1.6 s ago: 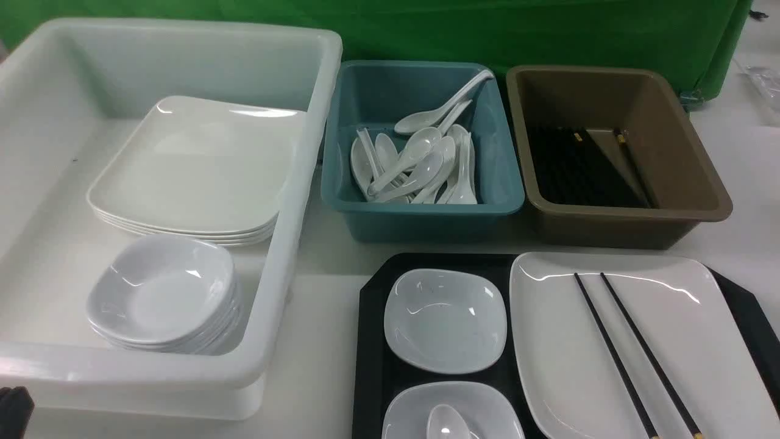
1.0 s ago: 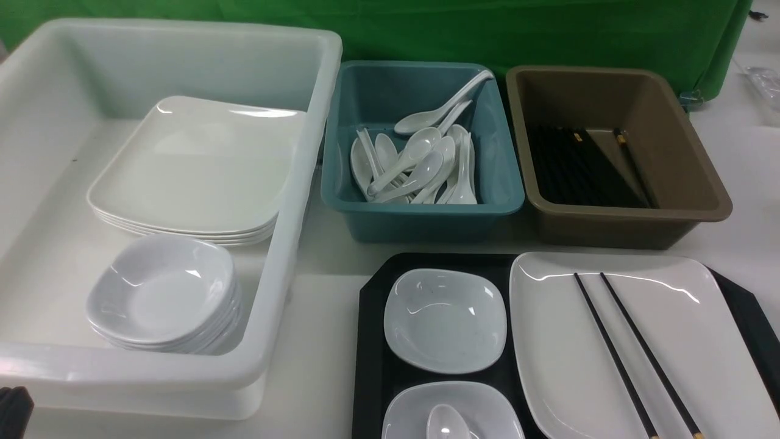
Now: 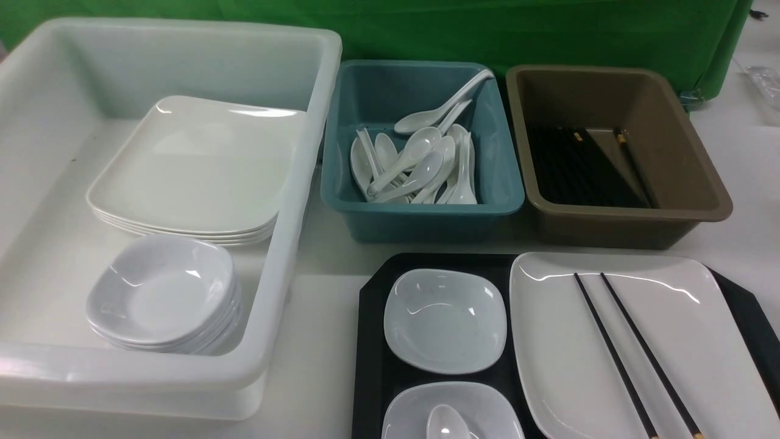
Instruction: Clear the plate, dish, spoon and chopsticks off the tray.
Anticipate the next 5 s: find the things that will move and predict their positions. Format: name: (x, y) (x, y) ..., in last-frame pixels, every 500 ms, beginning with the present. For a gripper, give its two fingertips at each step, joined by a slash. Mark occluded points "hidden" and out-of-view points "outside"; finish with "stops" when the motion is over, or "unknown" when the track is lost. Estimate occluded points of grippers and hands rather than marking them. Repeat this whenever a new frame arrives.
black chopstick: (617, 360) (617, 360) (617, 360) (636, 333) (660, 301) (675, 212) (623, 135) (592, 166) stops
black chopstick: (653, 360) (653, 360) (653, 360) (664, 334) (677, 301) (683, 214) (634, 137) (606, 168) stops
robot's left gripper: outside outside (77, 325)/(79, 325) (74, 327)/(76, 327) (73, 327)/(75, 327) (108, 322)/(110, 321) (174, 370)/(174, 370) (271, 425)/(271, 425) outside outside outside
robot's right gripper: outside outside (680, 324)/(742, 316) (606, 350)/(666, 342) (631, 342)/(643, 340) (670, 102)/(685, 101) (597, 73)/(620, 73) (659, 83)/(668, 81) (759, 93)/(772, 91) outside outside

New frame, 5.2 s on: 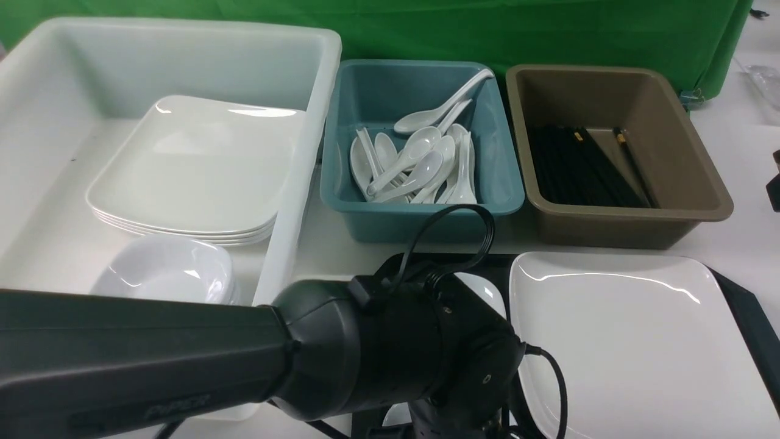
white soup spoon: hidden hidden hidden (406, 63) (400, 133) (391, 165) stops
small white dish: (453, 428) (460, 429) (462, 429) (463, 429) (463, 429) (463, 429) (463, 429) (463, 429) (460, 420) (313, 314) (144, 212)
robot's left gripper: outside outside (472, 307)/(484, 310) (414, 98)/(423, 97) (400, 75)/(412, 75) (360, 125)/(372, 127) (412, 362)/(415, 364) (401, 385)/(441, 416) (412, 401)/(421, 407) (386, 268)/(388, 269) (61, 222)/(64, 221)
robot's right gripper: outside outside outside outside outside outside outside outside outside stops

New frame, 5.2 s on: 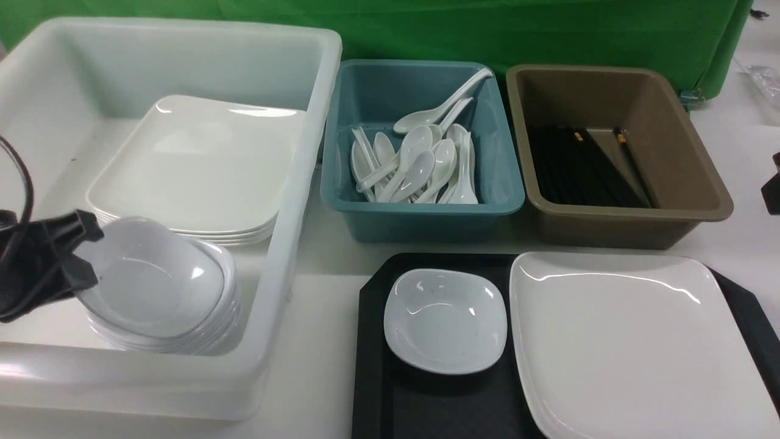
small white dish: (445, 321) (445, 321) (445, 321) (445, 322) (447, 324) (451, 328) (450, 320) (416, 208) (139, 163) (141, 257) (160, 280)
robot's left gripper: (81, 279)/(88, 276) (20, 177)/(88, 165) (380, 231)/(384, 233) (394, 264)/(432, 291) (399, 268)/(438, 296) (402, 298)/(423, 312) (410, 284)/(414, 286) (399, 171)/(401, 172) (62, 170)/(65, 169) (74, 284)/(90, 276) (35, 146)/(90, 137)
robot's right gripper: (779, 141)/outside (779, 147)/outside (779, 143)/outside (778, 132)/outside (777, 128)/outside (777, 128)/outside (778, 134)/outside (778, 135)/outside (778, 132)/outside stops

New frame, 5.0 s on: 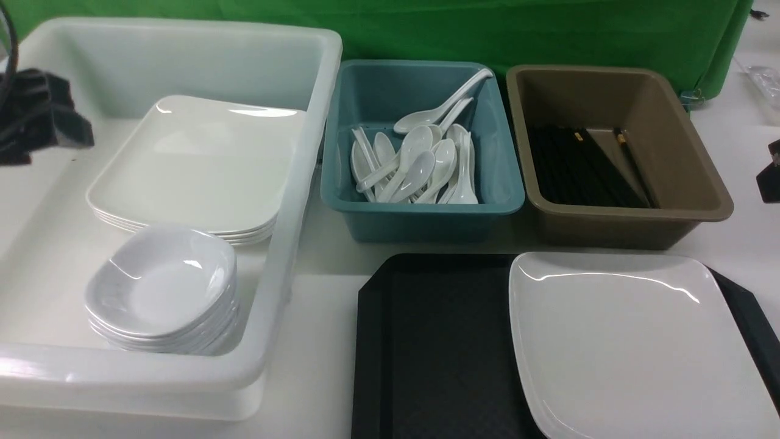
large white square plate: (639, 351) (639, 351) (639, 351) (639, 351) (645, 366) (615, 356) (558, 323) (509, 273) (463, 188) (355, 104) (122, 22)
robot's left gripper: (35, 146)/(90, 137) (403, 243)/(405, 244) (495, 257)/(542, 275) (513, 269)/(558, 282) (536, 295)/(546, 297) (530, 251)/(533, 252) (503, 195)/(504, 196) (478, 138)/(480, 139) (418, 80)/(420, 81) outside outside

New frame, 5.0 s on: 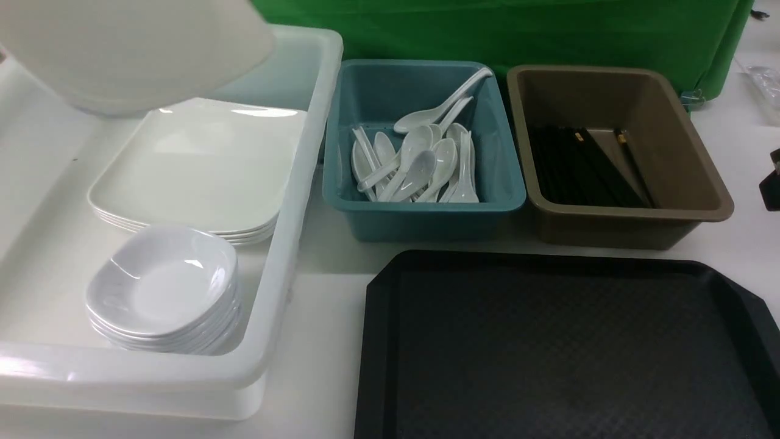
large white square plate: (122, 22) (126, 83) (189, 121) (199, 159) stops
robot's left gripper: outside (3, 72)/(5, 70) (88, 118)/(90, 116) (81, 194)/(106, 181) (79, 122)/(106, 114) (127, 4)/(127, 4) (49, 350)/(49, 350) (8, 320)/(9, 320) outside (18, 396)/(19, 396) (17, 395)/(19, 395)
robot's right gripper: (778, 137)/outside (778, 136)/outside (777, 126)/outside (777, 127)/outside outside outside outside outside outside outside outside

